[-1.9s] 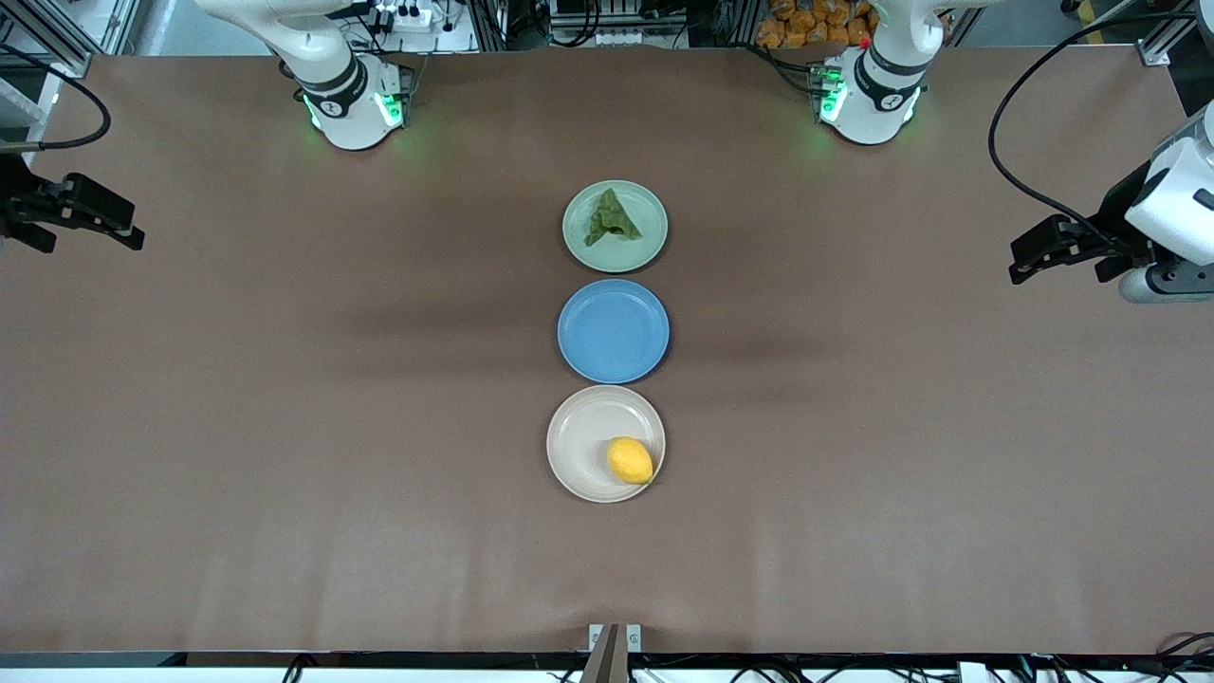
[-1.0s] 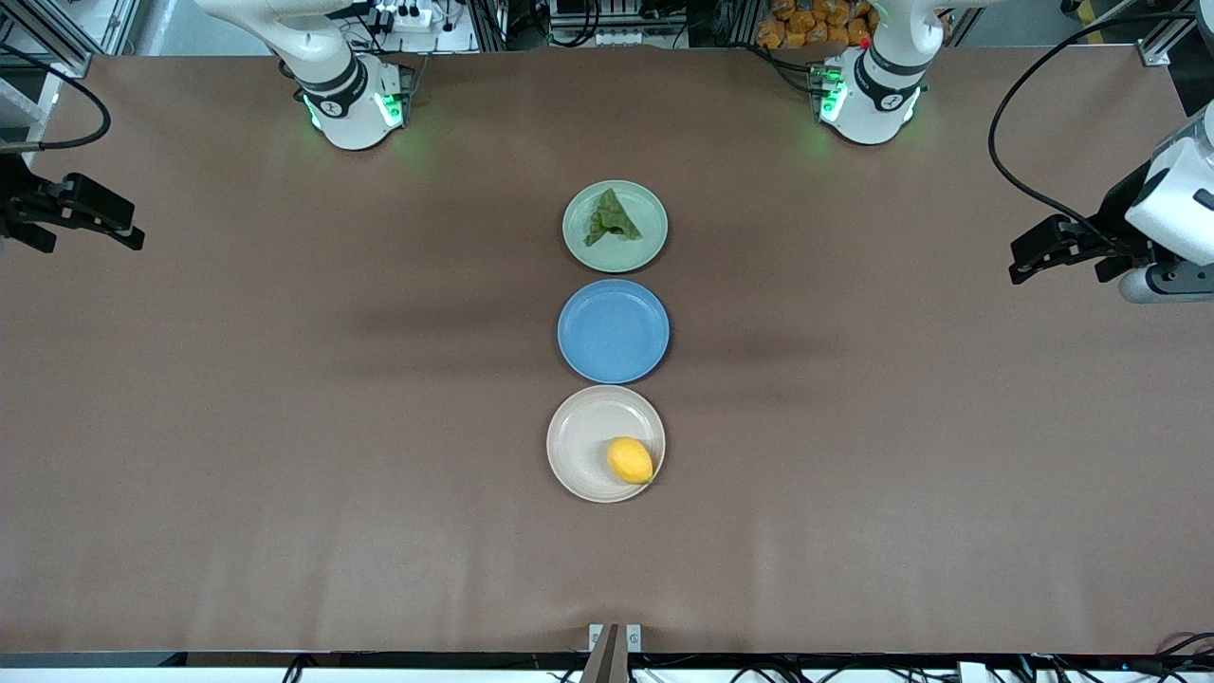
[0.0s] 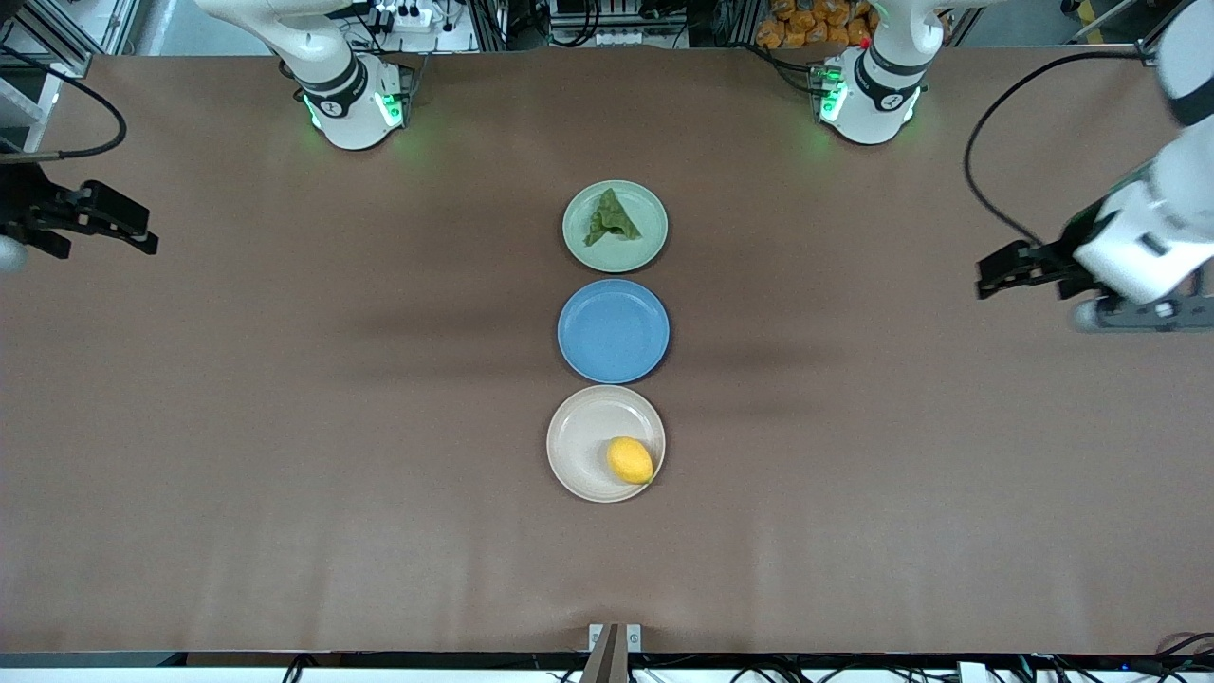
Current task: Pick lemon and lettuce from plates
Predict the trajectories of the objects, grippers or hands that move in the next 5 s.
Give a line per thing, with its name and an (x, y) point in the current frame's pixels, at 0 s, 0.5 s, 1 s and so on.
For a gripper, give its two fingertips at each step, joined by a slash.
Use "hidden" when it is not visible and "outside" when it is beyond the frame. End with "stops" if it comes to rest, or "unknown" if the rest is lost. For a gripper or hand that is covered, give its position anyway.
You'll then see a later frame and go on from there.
robot's left gripper: (982, 293)/(1057, 292) (840, 354)/(906, 354) (758, 403)/(816, 398) (689, 451)/(740, 443) (640, 445)/(690, 441) (621, 434)/(671, 430) (610, 447)/(660, 443) (609, 450)/(658, 447) (608, 454)/(657, 451) (614, 460)/(649, 457) (611, 463)/(646, 459)
robot's right gripper: (71, 250)/(152, 247) (166, 280)/(242, 268) (241, 305)/(312, 287) (266, 324)/(332, 299) (252, 322)/(315, 297) (283, 307)/(347, 294) (393, 292)/(454, 281) (471, 272)/(529, 261) (547, 239)/(601, 229) (569, 225)/(620, 220) (582, 229)/(630, 226)

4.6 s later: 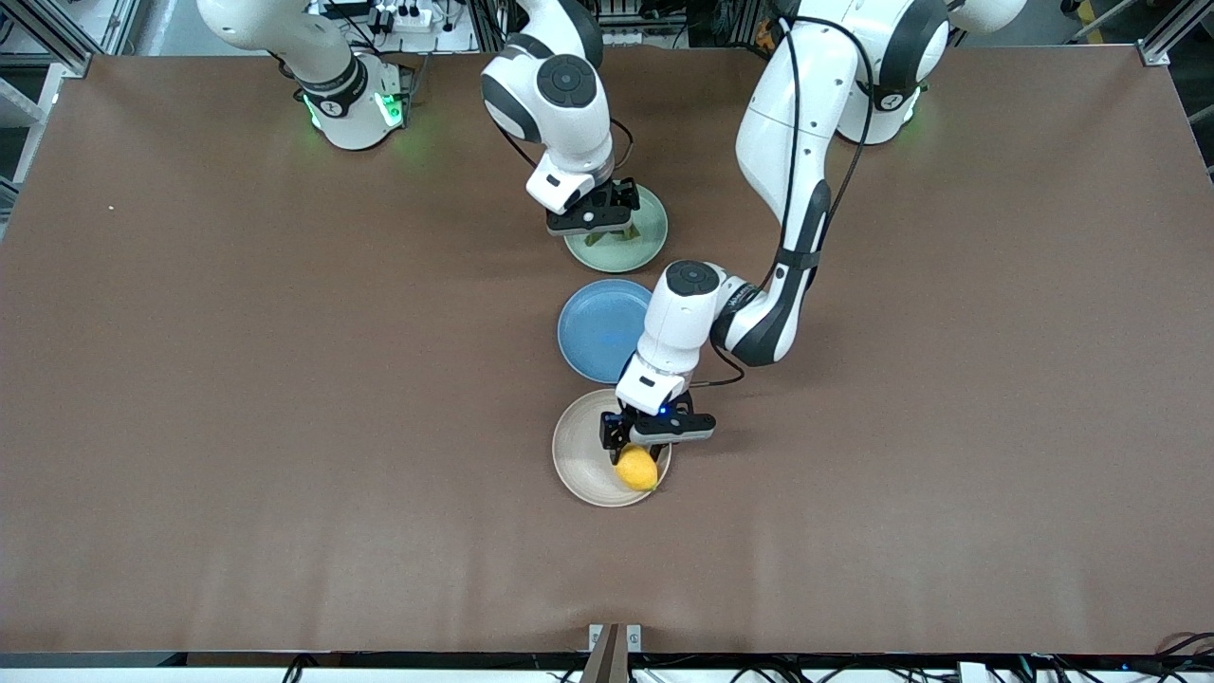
yellow lemon: (637, 469) (634, 471) (662, 476) (735, 481) (793, 468) (837, 448) (871, 435) (897, 425) (908, 425) (880, 423) (865, 421)
green lettuce leaf: (611, 218) (611, 218) (611, 220) (611, 221) (613, 223) (617, 225) (618, 231) (617, 240) hidden (438, 366) (382, 376)
robot's left gripper: (614, 460)/(649, 457) (610, 463)/(645, 460) (623, 470)/(659, 463) (704, 478)/(740, 466) (789, 476)/(827, 467) (839, 453)/(878, 449) (838, 438)/(882, 435) (874, 428)/(929, 422) (918, 402)/(973, 394) (932, 379)/(988, 370) (934, 350)/(991, 342)
robot's right gripper: (570, 224)/(620, 219) (584, 229)/(631, 227) (592, 221)/(638, 219) (593, 216)/(638, 214) (593, 218)/(637, 217) (610, 223)/(632, 222) (620, 225)/(622, 225) (620, 226)/(622, 226) (568, 273)/(570, 273) (471, 335)/(474, 336) (376, 375)/(379, 375)

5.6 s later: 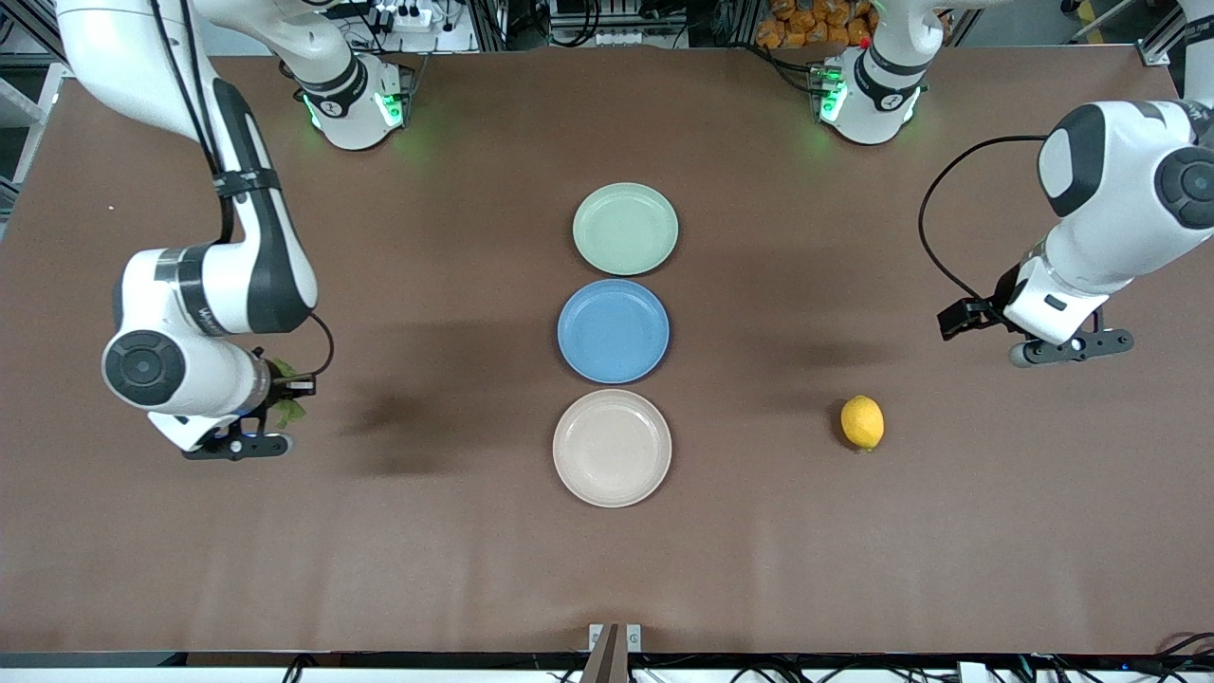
robot's left gripper: (948, 335)/(1007, 327) (978, 326)/(1045, 321) (1005, 293)/(1082, 294) (1031, 263)/(1114, 264) (1038, 246)/(1122, 246) (1033, 244)/(1116, 245) stops
robot's right gripper: (284, 392)/(287, 392) (262, 401)/(265, 401) (280, 403)/(288, 403) (248, 408)/(296, 407) (193, 383)/(251, 383) (140, 319)/(202, 318) (82, 249)/(153, 249) stops

